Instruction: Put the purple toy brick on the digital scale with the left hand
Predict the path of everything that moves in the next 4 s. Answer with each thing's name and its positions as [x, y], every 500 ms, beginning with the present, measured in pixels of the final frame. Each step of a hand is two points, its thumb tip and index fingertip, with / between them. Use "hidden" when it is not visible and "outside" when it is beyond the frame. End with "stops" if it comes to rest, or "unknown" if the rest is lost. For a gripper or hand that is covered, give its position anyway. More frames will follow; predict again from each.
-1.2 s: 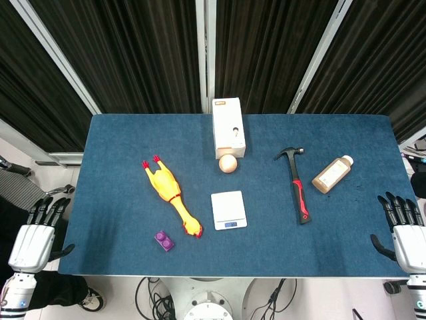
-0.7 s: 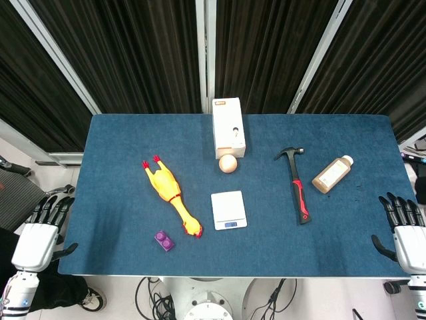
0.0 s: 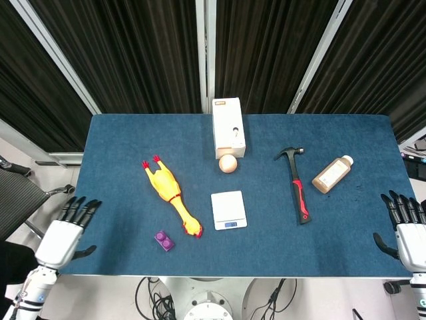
purple toy brick: [164, 241] [164, 241] [164, 241] [164, 241] [164, 241] [166, 237] [186, 219] [216, 210] [228, 204]
left robot hand: [96, 247]/[101, 202] [142, 263]/[163, 227] [155, 261]/[177, 232] [159, 256]/[176, 235] [161, 251]/[171, 237] [165, 245]/[172, 231] [188, 228]/[191, 214] [217, 217]/[221, 205] [230, 213]/[233, 199]
right robot hand: [375, 233]/[382, 195] [379, 234]/[386, 195] [381, 235]/[389, 195] [384, 235]/[392, 196] [386, 236]/[395, 197] [385, 237]/[394, 197] [382, 238]/[389, 198] stops

